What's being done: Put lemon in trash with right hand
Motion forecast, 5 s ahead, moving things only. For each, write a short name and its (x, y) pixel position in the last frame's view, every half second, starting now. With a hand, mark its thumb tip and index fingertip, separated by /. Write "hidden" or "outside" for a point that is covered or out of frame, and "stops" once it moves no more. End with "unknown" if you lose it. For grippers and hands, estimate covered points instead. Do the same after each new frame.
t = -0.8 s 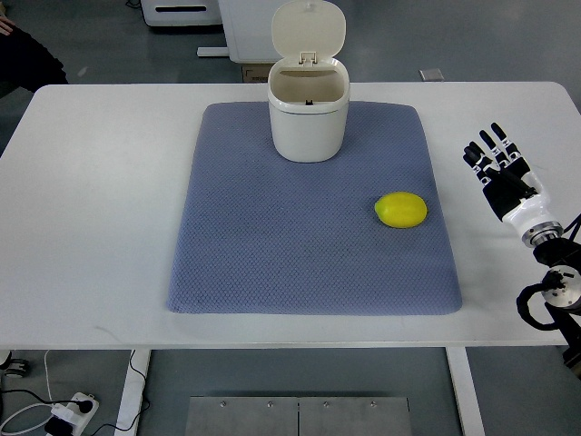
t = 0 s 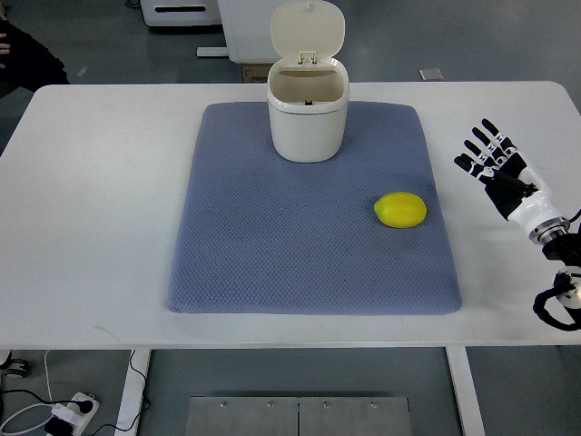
yellow lemon: (401, 210) (401, 210) (401, 210) (401, 210) (401, 210) (402, 208) (403, 209) (409, 177) (415, 116) (399, 63) (357, 51)
black and white robot hand: (457, 161)/(484, 121) (440, 174)/(464, 122) (416, 198)/(430, 132) (403, 216)/(411, 146) (396, 223)/(402, 155) (390, 229)/(394, 167) (388, 221)/(386, 186) (394, 184)/(388, 159) (398, 123)/(394, 97) (379, 72)/(377, 44) (336, 64)/(332, 36)

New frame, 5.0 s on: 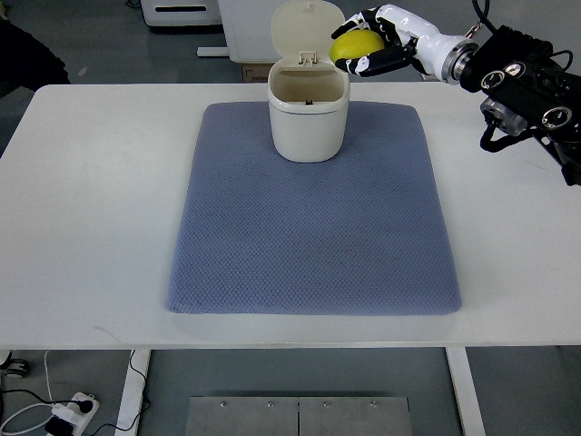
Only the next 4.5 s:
yellow lemon: (358, 51) (345, 55) (333, 59) hidden hidden hidden hidden hidden hidden hidden
black and white robot hand: (337, 64)/(332, 35) (325, 69)/(321, 41) (312, 74)/(310, 47) (320, 87)/(317, 37) (328, 100)/(324, 27) (380, 88)/(392, 25) (422, 90)/(444, 41) (444, 111)/(471, 78) (456, 132)/(485, 109) (456, 154)/(482, 130)

